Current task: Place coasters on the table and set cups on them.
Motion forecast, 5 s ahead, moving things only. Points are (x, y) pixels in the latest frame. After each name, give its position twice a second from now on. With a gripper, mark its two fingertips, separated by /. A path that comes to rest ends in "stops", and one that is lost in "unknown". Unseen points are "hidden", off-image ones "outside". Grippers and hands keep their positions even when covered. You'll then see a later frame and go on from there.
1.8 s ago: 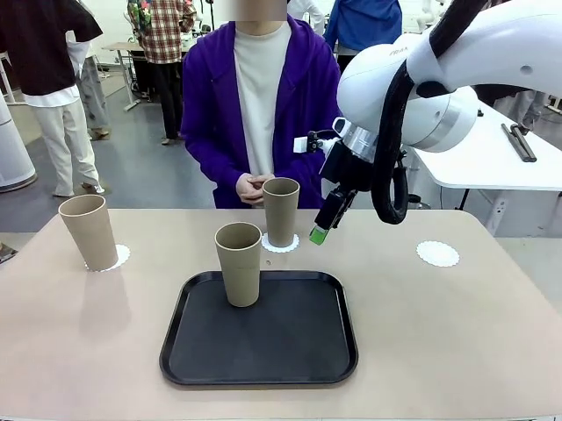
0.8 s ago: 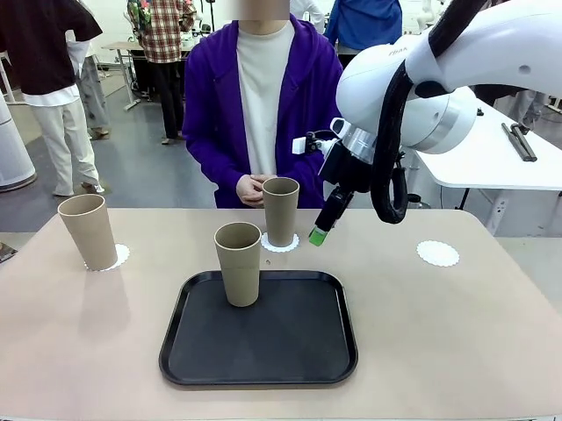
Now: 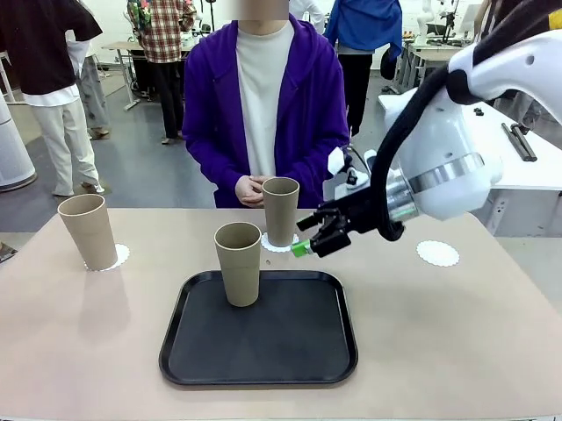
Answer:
robot's right gripper: (299, 228)/(293, 251) (301, 238)/(301, 267) (300, 238)/(300, 267) (294, 240)/(296, 268) (294, 245)/(293, 269) (274, 253)/(272, 277) (266, 254)/(264, 276) (257, 257)/(256, 279) (247, 259)/(247, 281) (235, 263)/(237, 285) (223, 272)/(224, 286)

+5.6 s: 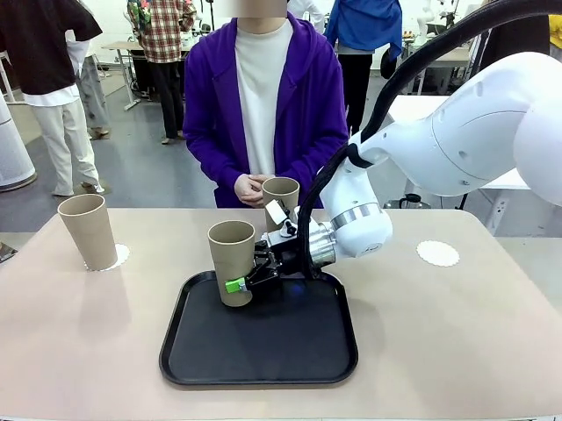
tall tan cup: (233, 262) (255, 220) (278, 178) (288, 161) (290, 162) (394, 173) (432, 177) (452, 180) (472, 182) (464, 194) (456, 206)
robot's right gripper: (224, 268)/(226, 287) (237, 243)/(237, 262) (271, 184)/(268, 203) (279, 173)/(275, 192) (284, 172)/(280, 191) (384, 180)/(379, 192) (455, 188)/(448, 198) (453, 189)/(444, 200) (456, 189)/(447, 200) (458, 190)/(450, 199) (437, 216)/(432, 226)

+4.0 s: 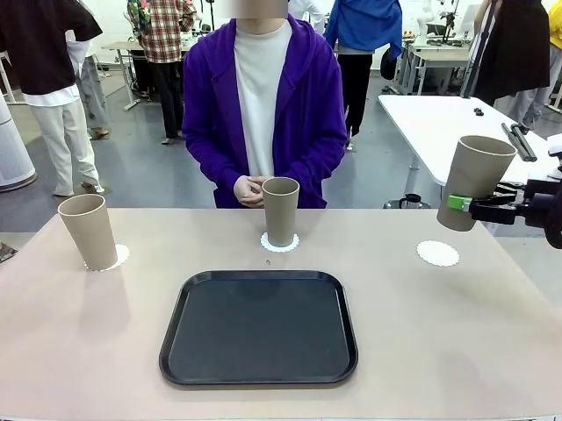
tall tan cup: (472, 182) (464, 194) (456, 206) (448, 218) (448, 218) (448, 219) (448, 220) (452, 223) stops
robot's right gripper: (456, 189)/(447, 200) (458, 190)/(450, 199) (437, 216)/(432, 226) (436, 221)/(431, 232) (435, 222)/(431, 232) (433, 226)/(430, 238) (433, 224)/(431, 237) (437, 227)/(435, 240) stops

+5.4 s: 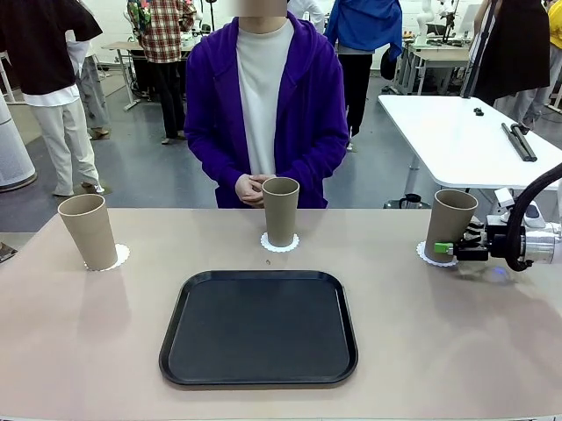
robot's right gripper: (436, 231)/(434, 247) (436, 235)/(435, 250) (439, 240)/(439, 256) (452, 242)/(452, 259) (482, 245)/(478, 258) (507, 233)/(494, 241) (511, 195)/(489, 206) (508, 195)/(479, 209) stops

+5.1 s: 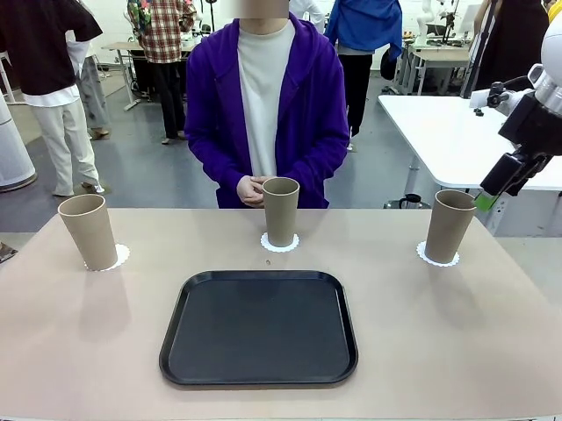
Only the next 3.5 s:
robot's right gripper: (510, 194)/(482, 207) (560, 254)/(520, 258) outside outside outside (560, 255)/outside stops

